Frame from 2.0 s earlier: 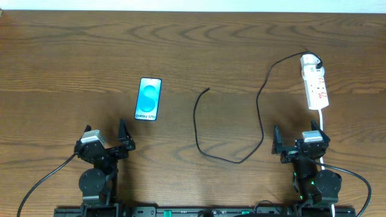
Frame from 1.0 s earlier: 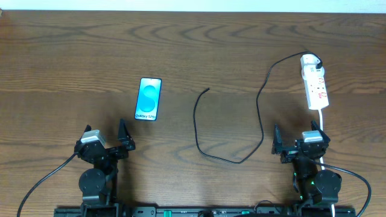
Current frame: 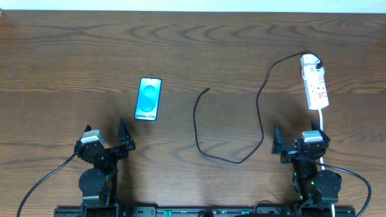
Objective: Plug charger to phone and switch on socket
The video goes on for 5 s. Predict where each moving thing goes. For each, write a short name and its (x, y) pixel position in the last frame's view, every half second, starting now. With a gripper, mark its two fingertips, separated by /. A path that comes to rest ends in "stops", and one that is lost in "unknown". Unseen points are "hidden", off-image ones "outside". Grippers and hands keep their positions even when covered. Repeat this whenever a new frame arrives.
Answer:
robot's left gripper: (89, 125)/(121, 121) (89, 125)/(121, 121) (95, 125)/(126, 123) (99, 110)/(131, 108) (112, 103)/(141, 103) (113, 92)/(143, 93) (115, 86)/(144, 85) (116, 78)/(145, 78) (116, 71)/(145, 70) stops

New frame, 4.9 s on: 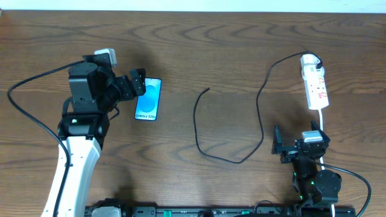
robot's left gripper: (117, 72)/(145, 70) (118, 73)/(146, 71) (115, 75)/(143, 72) (122, 66)/(152, 66) (129, 78)/(157, 80) (138, 87)/(165, 90) (140, 94)/(165, 97) (140, 92)/(165, 97) (140, 96)/(165, 100) (140, 97)/(165, 100) (140, 97)/(161, 99)

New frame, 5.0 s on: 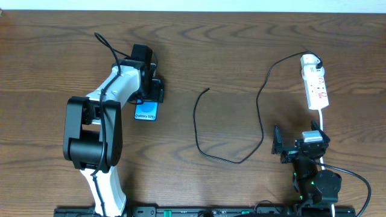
smartphone with blue screen: (147, 99) (147, 101) (146, 104) (150, 105) (155, 106) (159, 106) (162, 105) (165, 103) (165, 99) (169, 97) (172, 95)
robot's left gripper: (140, 97)/(161, 99) (140, 99)/(160, 101) (140, 101)/(160, 104) (140, 102)/(159, 104) (144, 102)/(163, 102) (153, 106)/(172, 102) (160, 108)/(177, 100) (162, 108)/(176, 95) (163, 107)/(174, 90) (169, 106)/(177, 86) (171, 103)/(177, 83)

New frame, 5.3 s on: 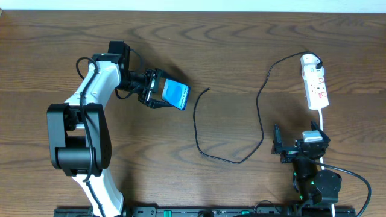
smartphone with blue screen: (174, 93) (176, 92) (178, 88) (180, 83) (181, 80) (180, 77) (181, 71) (181, 66) (179, 66) (178, 70) (176, 80)
robot's left gripper: (172, 103)/(178, 82) (174, 102)/(179, 81) (176, 101)/(179, 80) (179, 94)/(182, 72) (180, 92)/(182, 69) (179, 91)/(182, 68) (180, 81)/(181, 59) (181, 78)/(181, 55) (180, 78)/(180, 55) (178, 77)/(178, 55) (179, 91)/(182, 70)
robot's right gripper: (269, 129)/(302, 120) (269, 128)/(302, 120) (267, 129)/(300, 120) (262, 130)/(293, 119) (258, 122)/(286, 110) (250, 109)/(272, 97) (249, 92)/(269, 82) (243, 94)/(256, 87) (243, 88)/(259, 82) (227, 85)/(244, 80) (219, 79)/(232, 75)

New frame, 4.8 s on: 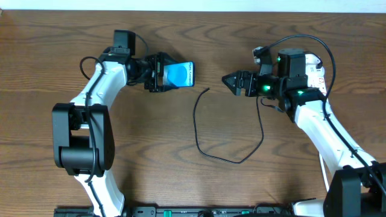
smartphone with blue screen: (176, 75) (176, 88) (173, 91) (172, 92) (172, 92) (176, 90) (189, 74) (200, 49) (196, 36) (187, 38) (184, 38)
robot's left gripper: (178, 85)/(180, 64) (177, 97)/(181, 77) (174, 100)/(178, 80) (174, 101)/(178, 81) (174, 101)/(178, 81) (174, 99)/(178, 80) (177, 93)/(184, 66) (183, 57)/(189, 35) (185, 53)/(189, 35) (183, 47)/(185, 36) (183, 41)/(183, 39)
robot's right gripper: (222, 81)/(238, 77) (207, 75)/(217, 72) (187, 87)/(195, 86) (182, 94)/(186, 94) (182, 92)/(183, 92) (183, 91)/(183, 91) (202, 77)/(202, 77) (213, 50)/(213, 50) (201, 46)/(201, 46) (193, 47)/(193, 47) (193, 47)/(193, 47)

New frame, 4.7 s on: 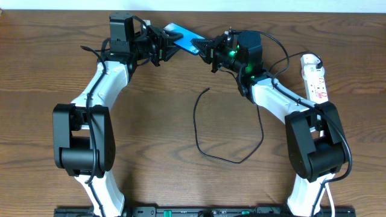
smartphone with blue screen: (184, 39) (183, 38) (183, 36) (181, 34) (179, 36) (176, 37) (162, 40) (156, 42) stops
robot's left gripper: (182, 44)/(184, 37) (183, 40)/(183, 39) (183, 34)/(184, 33) (183, 32)/(183, 30) (180, 29)/(181, 29) (179, 31)/(180, 30) (156, 32)/(156, 32) (158, 35)/(158, 34) stops
robot's right gripper: (193, 47)/(193, 47) (193, 47)/(193, 47) (194, 44)/(194, 44) (193, 42)/(193, 42) (189, 46)/(189, 46) (190, 42)/(189, 52) (214, 61)/(217, 68) (197, 86)/(203, 89) (197, 92)/(203, 95) (194, 94)/(196, 95) (205, 86)/(205, 86)

